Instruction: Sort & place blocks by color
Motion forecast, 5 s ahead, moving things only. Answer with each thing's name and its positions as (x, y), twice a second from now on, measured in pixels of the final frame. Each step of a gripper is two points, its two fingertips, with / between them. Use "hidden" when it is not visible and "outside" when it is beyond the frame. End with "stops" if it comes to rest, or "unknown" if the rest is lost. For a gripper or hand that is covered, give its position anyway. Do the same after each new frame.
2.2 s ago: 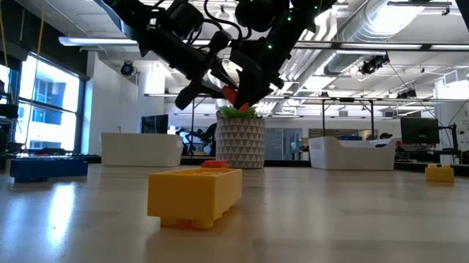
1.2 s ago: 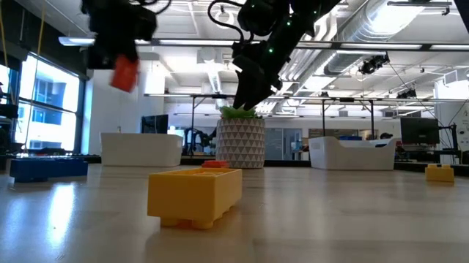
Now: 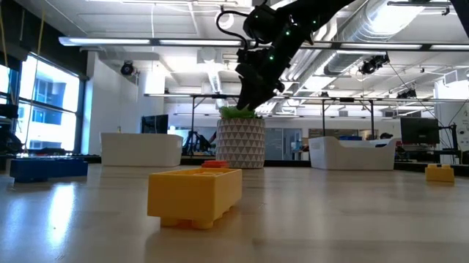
blue toy block: (62, 167) (62, 167) (62, 167) (62, 167) (62, 167) (62, 167) (51, 164) (49, 164) (85, 144) (170, 100) (207, 53)
robot's left gripper: outside outside outside (68, 103)/(83, 98) (72, 133)/(86, 131) (65, 150)/(77, 150) (49, 165)/(58, 169) (47, 169)/(52, 173) (86, 158)/(88, 158) (177, 103)/(179, 100) (212, 52)/(213, 47)
robot's right gripper: (239, 109)/(249, 110) (240, 110)/(249, 110) (240, 110)/(249, 110) (241, 112)/(249, 113) (241, 112)/(251, 113) (240, 110)/(250, 112) (239, 110)/(250, 112) (240, 110)/(251, 112) (234, 106)/(244, 112) (227, 90)/(232, 104) (210, 54)/(211, 73)

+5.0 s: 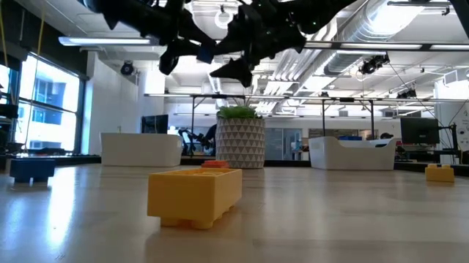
blue toy block: (207, 53) (211, 41) (212, 38) (218, 53) (249, 94) (282, 112) (320, 109) (332, 110) (337, 122) hidden hidden
robot's left gripper: (212, 52)/(213, 47) (217, 39)/(218, 34) (218, 34)/(220, 28) (217, 43)/(220, 31) (215, 49)/(220, 33) (215, 49)/(220, 34) (215, 48)/(219, 34) (213, 51)/(219, 38) (213, 51)/(219, 39) (210, 59)/(215, 49) (206, 67)/(211, 58)
robot's right gripper: (210, 54)/(211, 73) (201, 31)/(200, 50) (201, 35)/(201, 42) (206, 57)/(207, 63) (246, 112)/(249, 116) (288, 131)/(290, 130) (331, 125)/(333, 123) (330, 119)/(335, 118) (333, 137)/(340, 137) (327, 134)/(340, 137) (340, 127)/(354, 128)

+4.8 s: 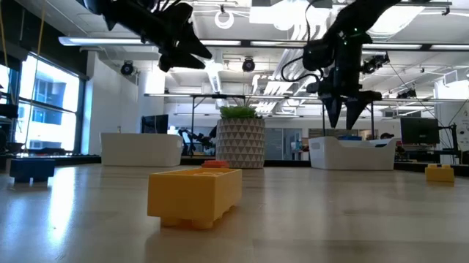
yellow toy block: (440, 173) (440, 173) (440, 173) (440, 173) (440, 173) (440, 173) (440, 173) (440, 173) (418, 163) (381, 147) (344, 130)
robot's right gripper: (333, 128)/(347, 130) (355, 123)/(367, 123) (394, 119)/(400, 116) (436, 108)/(436, 100) outside (427, 122)/(462, 123) (419, 145)/(453, 147) (422, 160)/(458, 160) (430, 177)/(460, 177) (419, 175)/(437, 174) (344, 139)/(356, 140)

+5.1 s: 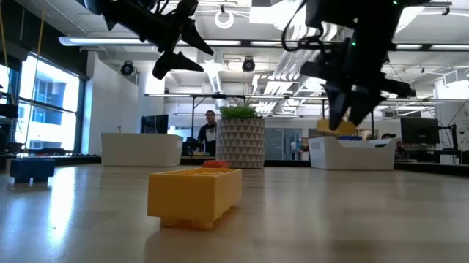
yellow toy block: (336, 127) (284, 88) (253, 66) (248, 73) (245, 74) (241, 78) (237, 83) (184, 96) (153, 116) hidden hidden
robot's left gripper: (204, 69)/(212, 55) (207, 67)/(216, 49) (211, 62)/(221, 43) (225, 77)/(237, 58) (236, 85)/(247, 66) (241, 77)/(245, 69) (233, 81)/(237, 76) (184, 93)/(188, 91) (154, 113)/(158, 113) (144, 121)/(152, 121) (152, 122)/(161, 120)
robot's right gripper: (333, 130)/(343, 131) (269, 80)/(274, 81) (255, 72)/(259, 73) (250, 82)/(253, 81) (248, 80)/(251, 80) (248, 80)/(251, 80) (248, 81)/(255, 83) (252, 85)/(259, 87) (252, 87)/(262, 91) (275, 103)/(290, 110) (297, 103)/(316, 113)

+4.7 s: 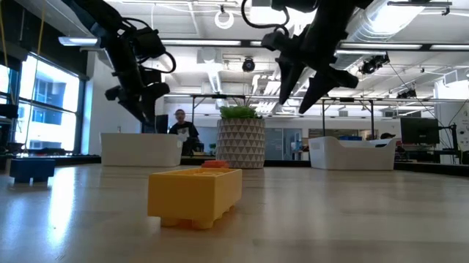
red toy block: hidden hidden hidden hidden hidden hidden (424, 163) (280, 111) (250, 64) (233, 51) (221, 52)
robot's left gripper: (144, 121)/(153, 122) (155, 122)/(164, 119) (161, 121)/(171, 117) (171, 107)/(180, 100) (173, 102)/(183, 94) (174, 101)/(184, 93) (179, 98)/(188, 88) (197, 82)/(205, 68) (210, 64)/(216, 50) (216, 50)/(221, 36) (217, 54)/(223, 40)
robot's right gripper: (282, 105)/(299, 113) (334, 100)/(349, 111) (435, 85)/(416, 101) outside outside outside (438, 175)/(424, 173) (280, 116)/(285, 120) (242, 63)/(248, 65) (225, 50)/(232, 54) (211, 54)/(218, 59)

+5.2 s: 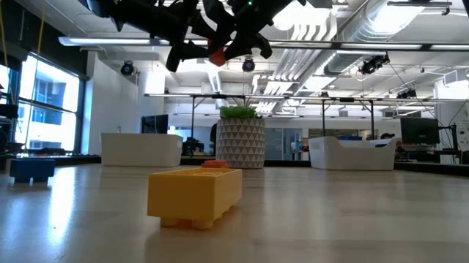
red toy block: (217, 53) (216, 56) (215, 58) (180, 58) (98, 52) (5, 14) hidden hidden hidden hidden hidden
robot's left gripper: (216, 55)/(222, 43) (218, 50)/(220, 46) (216, 54)/(218, 51) (186, 54)/(187, 51) (113, 49)/(112, 43) outside outside outside outside outside (104, 16)/outside
robot's right gripper: (209, 52)/(217, 57) (210, 52)/(217, 56) (204, 54)/(221, 64) (210, 66)/(226, 75) (207, 65)/(220, 76) (207, 65)/(219, 76) (207, 65)/(220, 76) (208, 66)/(220, 76) (208, 66)/(220, 76) (205, 55)/(207, 65) (209, 84)/(195, 79)

